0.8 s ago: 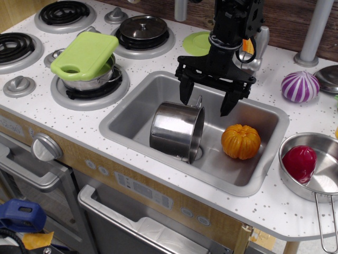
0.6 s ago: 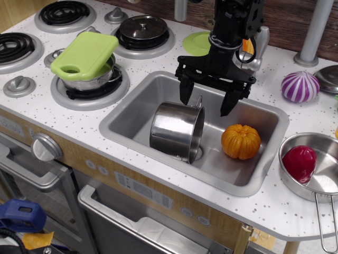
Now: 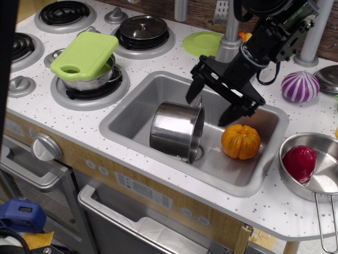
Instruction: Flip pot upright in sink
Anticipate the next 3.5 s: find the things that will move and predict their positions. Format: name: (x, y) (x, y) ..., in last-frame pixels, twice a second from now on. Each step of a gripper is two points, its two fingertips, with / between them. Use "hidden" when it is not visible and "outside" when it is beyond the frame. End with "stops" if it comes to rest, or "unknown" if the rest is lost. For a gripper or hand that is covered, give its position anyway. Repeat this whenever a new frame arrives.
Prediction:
black robot gripper: (188, 103)/(220, 126) (176, 97)/(201, 123) (169, 104)/(192, 129) (162, 111)/(183, 134) (158, 116)/(175, 131) (154, 121)/(166, 128) (148, 122)/(158, 125) (140, 116)/(151, 121)

